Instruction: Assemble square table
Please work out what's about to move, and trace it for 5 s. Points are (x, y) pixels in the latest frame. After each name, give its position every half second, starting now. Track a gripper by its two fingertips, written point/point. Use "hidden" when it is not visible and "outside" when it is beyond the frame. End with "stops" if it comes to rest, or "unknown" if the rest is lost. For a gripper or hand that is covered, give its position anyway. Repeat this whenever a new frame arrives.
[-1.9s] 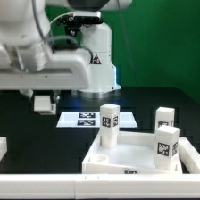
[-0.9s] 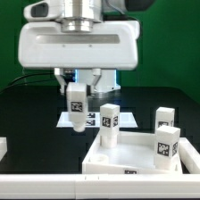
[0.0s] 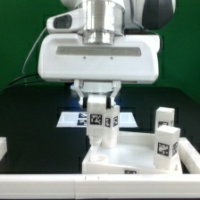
white table leg: (96, 119) (99, 131) (100, 138) (98, 139) (98, 140) (98, 140) (98, 140) (100, 140) (106, 142) (111, 143) (114, 144)
white square tabletop: (133, 155) (133, 155) (132, 155) (132, 155) (132, 155) (132, 155) (132, 155) (134, 155) (139, 155) (144, 155) (144, 156)
white table leg: (167, 149) (166, 149) (165, 148) (165, 148) (165, 148) (165, 148) (165, 148) (167, 148) (174, 146) (180, 146) (181, 146)
gripper: (87, 106)/(104, 107) (91, 120)/(108, 121) (92, 128)/(109, 129) (84, 128)/(117, 130) (82, 128)/(120, 130) (85, 128)/(123, 128) (80, 134)/(118, 135) (88, 134)/(108, 135) (91, 134)/(104, 137) (100, 134)/(104, 139) (101, 130)/(128, 137)

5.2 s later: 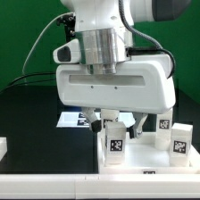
white table leg: (115, 144) (116, 144) (117, 144) (114, 146) (115, 148) (116, 148) (116, 148) (117, 148) (117, 148) stops
white table leg: (181, 146) (181, 146) (181, 146) (182, 148) (183, 149) stops
gripper: (99, 132)/(131, 137) (102, 137)/(142, 134) (106, 137)/(124, 137) (106, 136)/(116, 139) (108, 135)/(115, 139) (96, 135)/(130, 138) (102, 138)/(141, 132) (105, 138)/(129, 136) (107, 136)/(123, 138) (112, 134)/(120, 139) (93, 136)/(124, 140)

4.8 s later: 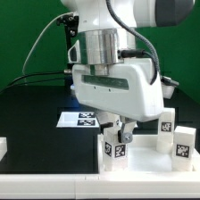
white table leg: (116, 149) (116, 150) (115, 150) (113, 150) (111, 149) (110, 149) (109, 147) (111, 146) (113, 147) stops
white square tabletop: (146, 159) (146, 159) (146, 159) (145, 158) (144, 158) (142, 157) (140, 157) (143, 156) stops
white table leg: (184, 150) (184, 150) (183, 149) (182, 148) (181, 147) (180, 146) (178, 148) (179, 147) (181, 147) stops
gripper: (107, 135)/(123, 141) (87, 138)/(125, 138) (93, 139)/(128, 131) (97, 139)/(118, 133) (101, 137)/(118, 135) (107, 134)/(122, 136) (114, 132)/(123, 137) (125, 134)/(123, 140) (130, 131)/(126, 143) (126, 106)/(126, 115) (112, 111)/(128, 118)

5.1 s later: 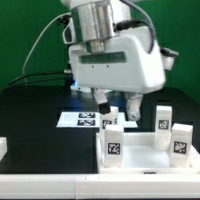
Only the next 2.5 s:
white table leg: (114, 147) (114, 147) (114, 147) (110, 147) stops
white table leg: (181, 147) (181, 147) (181, 147) (179, 147) (178, 148) (178, 149)
gripper: (107, 113)/(129, 119) (100, 117)/(136, 119) (92, 141)/(131, 138) (102, 140)/(119, 140) (102, 139)/(117, 141) (102, 135)/(121, 138)

